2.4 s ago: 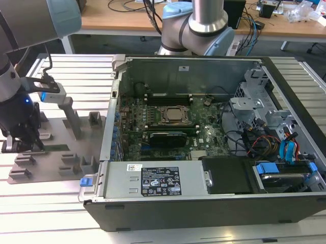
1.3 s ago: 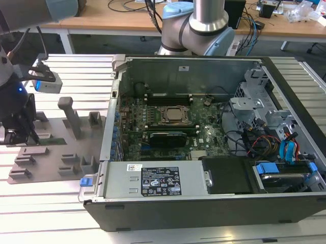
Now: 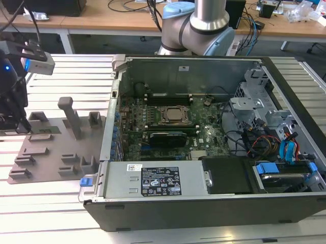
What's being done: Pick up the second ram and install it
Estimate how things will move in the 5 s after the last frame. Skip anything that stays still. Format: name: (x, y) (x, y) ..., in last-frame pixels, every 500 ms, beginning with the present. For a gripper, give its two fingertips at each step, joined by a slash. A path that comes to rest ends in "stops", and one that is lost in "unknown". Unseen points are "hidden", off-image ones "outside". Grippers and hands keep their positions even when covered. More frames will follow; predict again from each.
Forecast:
green RAM stick: (28, 131) (23, 124) (17, 117) (12, 110) (7, 103) (12, 102) (21, 102) (27, 102) (33, 101) (40, 101) (55, 101)
gripper: (26, 128)/(26, 129) (22, 121)/(21, 122) (16, 113)/(16, 114) (12, 106)/(11, 107) (7, 99)/(6, 100) (7, 98)/(7, 99) (23, 98)/(23, 99) (27, 98)/(27, 99) (31, 98)/(31, 99) (43, 98)/(42, 99) (60, 98)/(60, 99)

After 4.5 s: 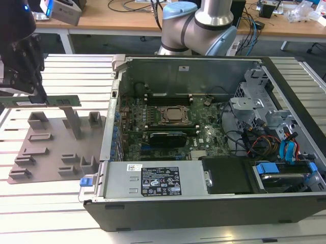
green RAM stick: (40, 101) (55, 101) (66, 101) (74, 101) (83, 101) (93, 101) (102, 101) (112, 101) (127, 100) (148, 100) (161, 100)
gripper: (43, 98)/(42, 99) (60, 98)/(60, 99) (71, 98)/(71, 99) (78, 98)/(78, 99) (89, 98)/(89, 99) (97, 98)/(97, 99) (104, 98)/(104, 99) (115, 98)/(114, 99) (132, 97)/(132, 98) (152, 99)/(152, 100) (163, 98)/(163, 99)

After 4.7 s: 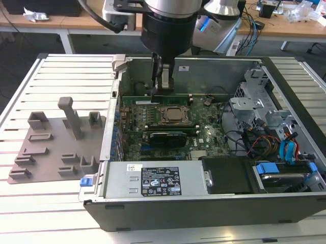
green RAM stick: (156, 101) (165, 100) (172, 99) (176, 98) (180, 97) (181, 97) (181, 97) (182, 98) (182, 99) (182, 100) (181, 104)
gripper: (156, 98)/(156, 99) (166, 98)/(166, 99) (172, 96)/(172, 97) (176, 95)/(176, 96) (182, 94)/(182, 95) (182, 94)/(182, 95) (182, 94)/(182, 95) (182, 95)/(182, 96) (182, 96)/(182, 97) (181, 99)/(181, 100) (181, 102)/(181, 103)

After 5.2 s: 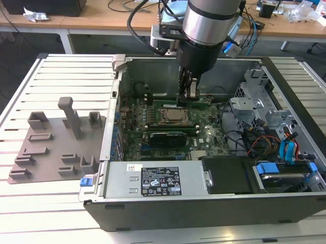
green RAM stick: (180, 105) (180, 107) (180, 110) (180, 112) (180, 114) (179, 116) (179, 117) (178, 118) (177, 116) (176, 118) (175, 120)
gripper: (181, 104)/(181, 105) (180, 106)/(180, 107) (180, 109)/(180, 110) (179, 111)/(179, 112) (179, 113)/(179, 114) (179, 114)/(179, 115) (179, 116)/(179, 117) (178, 115)/(178, 116) (177, 114)/(177, 115) (175, 117)/(176, 117) (175, 119)/(175, 120)

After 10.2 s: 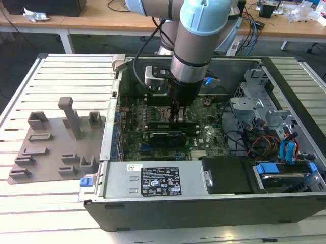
gripper: (172, 123)/(172, 126) (173, 114)/(173, 116) (174, 112)/(174, 112) (178, 112)/(178, 112) (192, 116)/(192, 116) (193, 120)/(193, 120) (193, 122)/(193, 122) (193, 121)/(193, 121) (193, 122)/(193, 122) (183, 121)/(183, 121) (166, 122)/(166, 122)

